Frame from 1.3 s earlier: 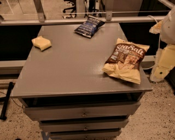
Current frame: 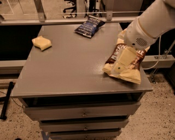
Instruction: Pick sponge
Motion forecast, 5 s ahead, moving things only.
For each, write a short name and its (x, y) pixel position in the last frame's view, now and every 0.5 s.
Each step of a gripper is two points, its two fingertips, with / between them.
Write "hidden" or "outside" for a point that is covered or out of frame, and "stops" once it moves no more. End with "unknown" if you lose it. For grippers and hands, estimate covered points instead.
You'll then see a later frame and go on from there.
robot gripper: (115, 74)/(113, 72) (99, 70)/(96, 68) (91, 69)/(89, 67) (82, 68)/(80, 66) (59, 62)/(57, 60) (44, 57)/(43, 54) (36, 55)/(35, 53) (32, 56)/(31, 53) (30, 57)/(29, 54) (32, 53)/(31, 50) (34, 48)/(36, 43)

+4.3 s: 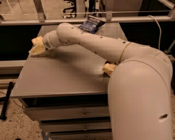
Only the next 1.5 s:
yellow sponge: (42, 43) (41, 43) (41, 41) (41, 40)
robot gripper: (31, 54)/(30, 52) (34, 50)/(34, 45) (36, 46)/(37, 40) (37, 44)/(38, 38)

